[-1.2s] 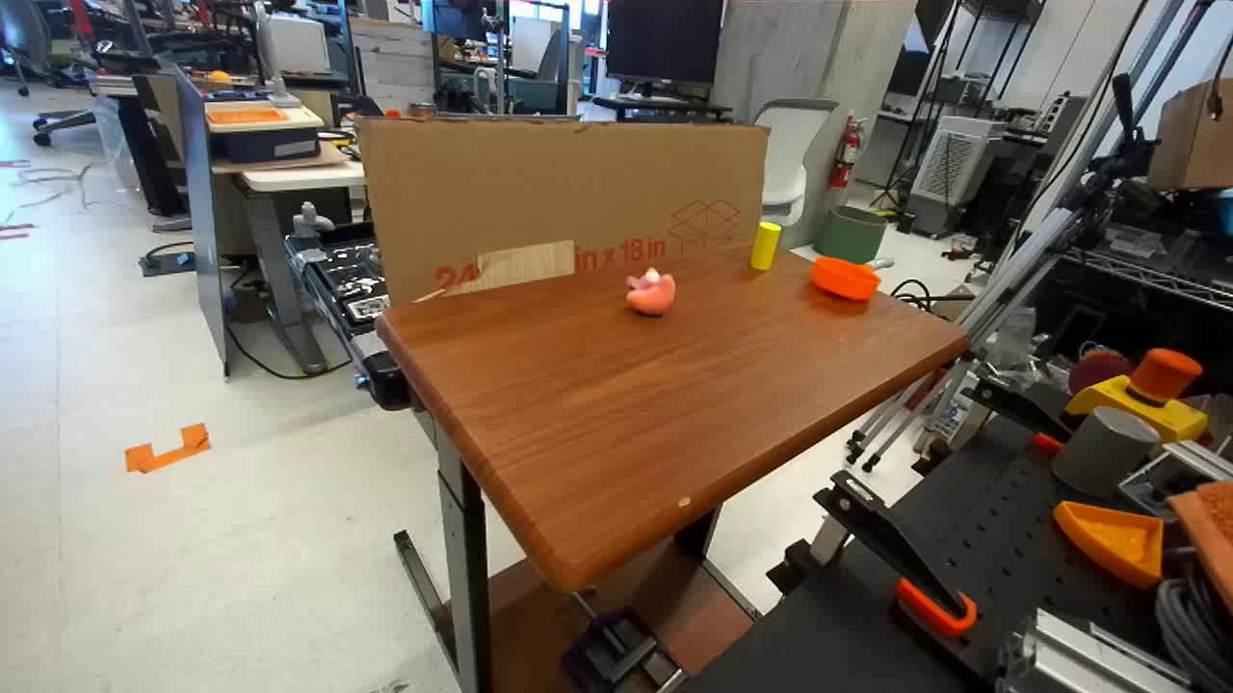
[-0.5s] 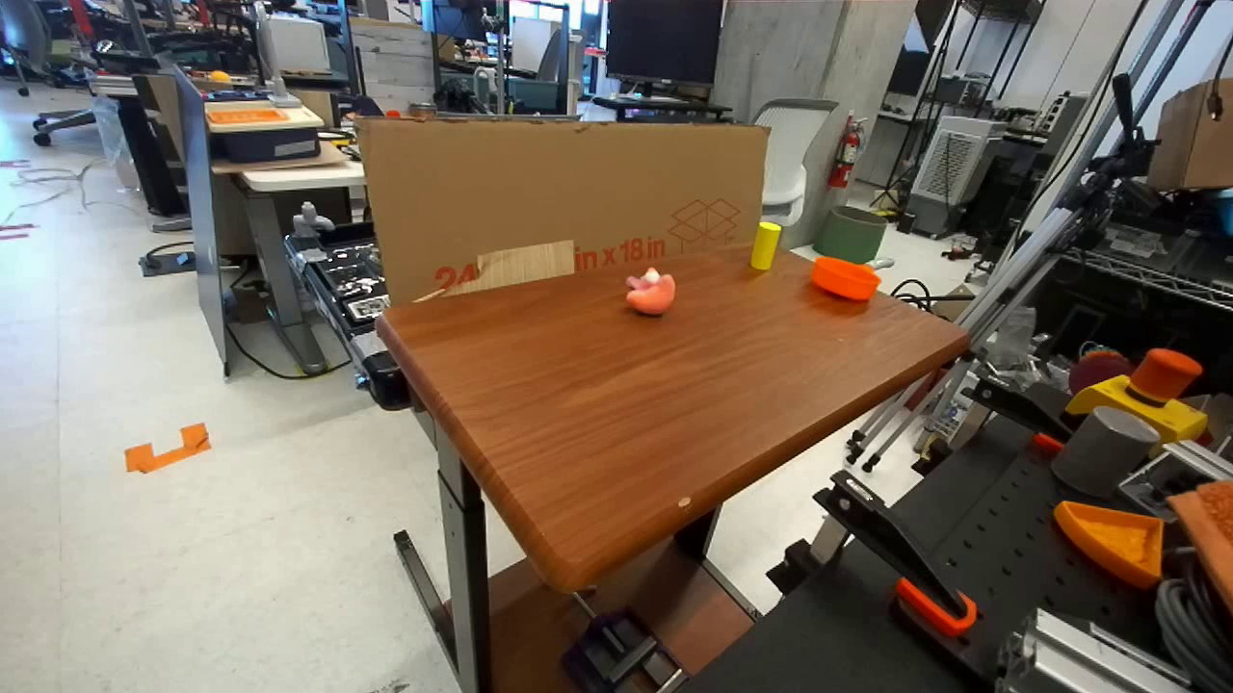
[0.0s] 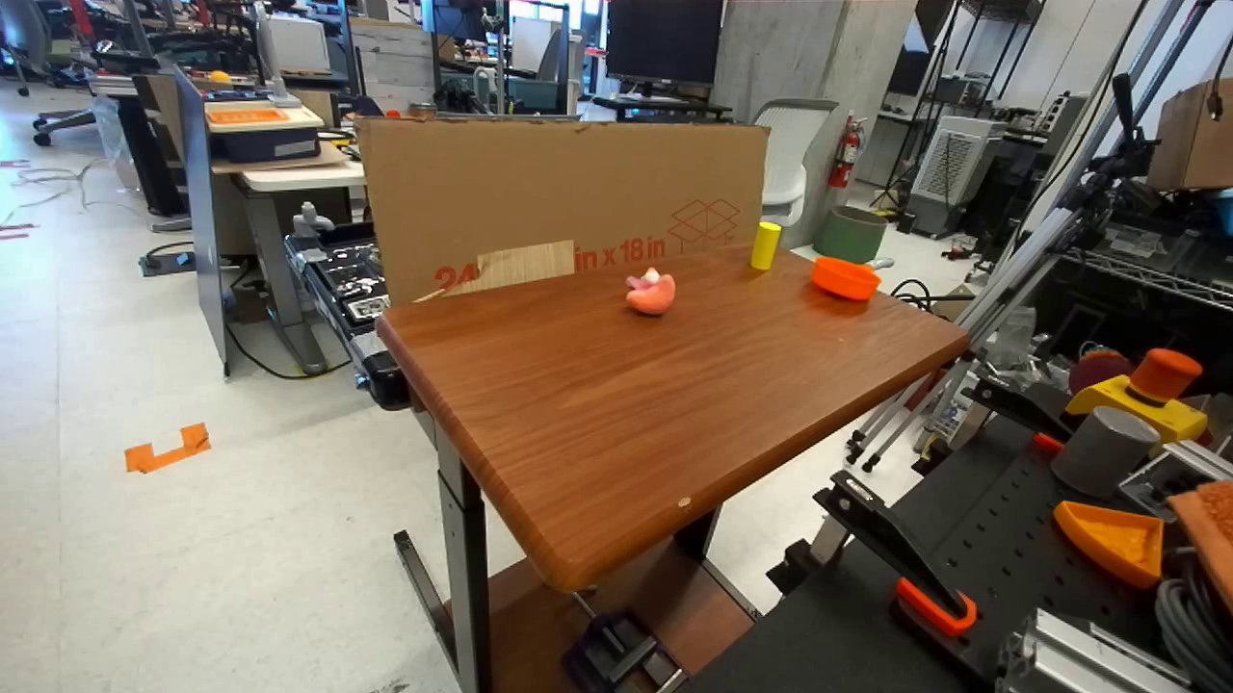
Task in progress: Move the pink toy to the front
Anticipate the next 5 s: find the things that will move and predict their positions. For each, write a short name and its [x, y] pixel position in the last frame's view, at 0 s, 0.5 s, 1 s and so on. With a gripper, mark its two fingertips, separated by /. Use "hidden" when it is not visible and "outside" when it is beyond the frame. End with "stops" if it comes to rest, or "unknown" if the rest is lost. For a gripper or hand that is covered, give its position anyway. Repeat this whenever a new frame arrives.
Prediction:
pink plush toy: [651, 293] [651, 293] [651, 293] [651, 293] [651, 293] [651, 293] [651, 293] [670, 305] [701, 326] [731, 347] [752, 368]
gripper: outside outside outside [835, 46]/[738, 15] [700, 144]/[612, 121] [691, 217]/[613, 211] [698, 278]/[624, 283] [678, 297]/[626, 304] [676, 294]/[654, 299] [710, 333]/[689, 342] [762, 368]/[744, 381]

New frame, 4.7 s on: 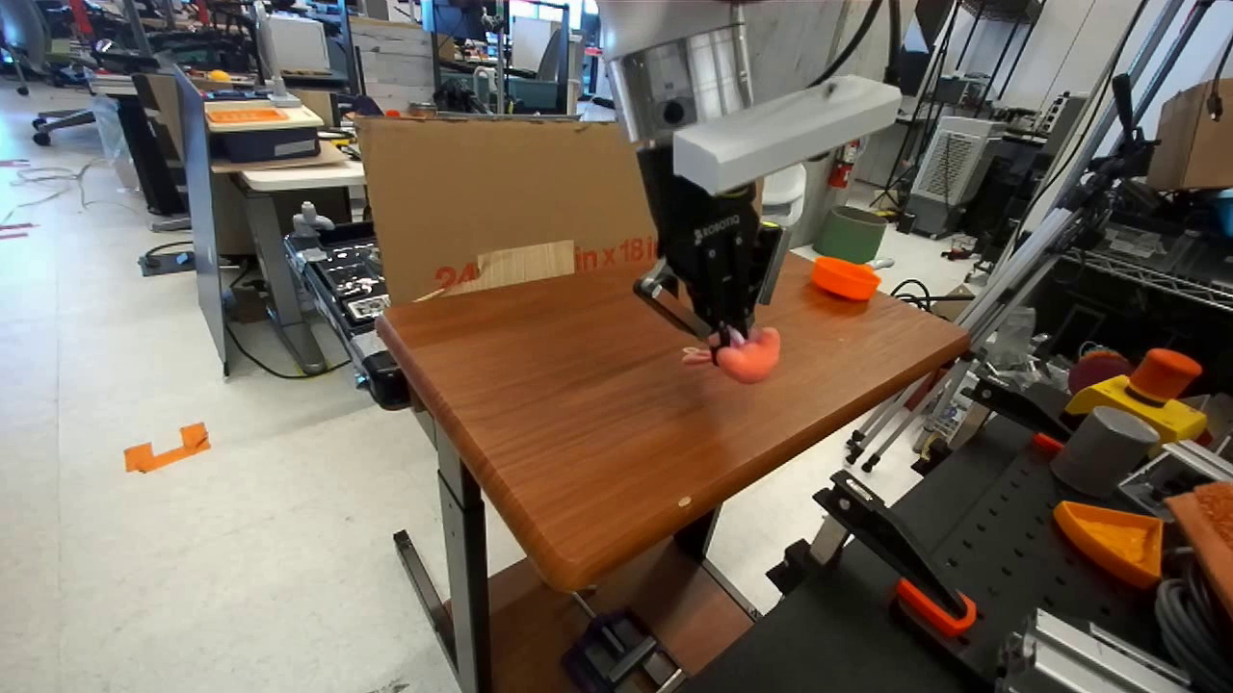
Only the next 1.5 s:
pink plush toy: [742, 354] [757, 375] [767, 387] [767, 387]
gripper: [742, 354]/[722, 366] [767, 363]/[743, 381] [794, 311]/[731, 354] [843, 218]/[762, 266]

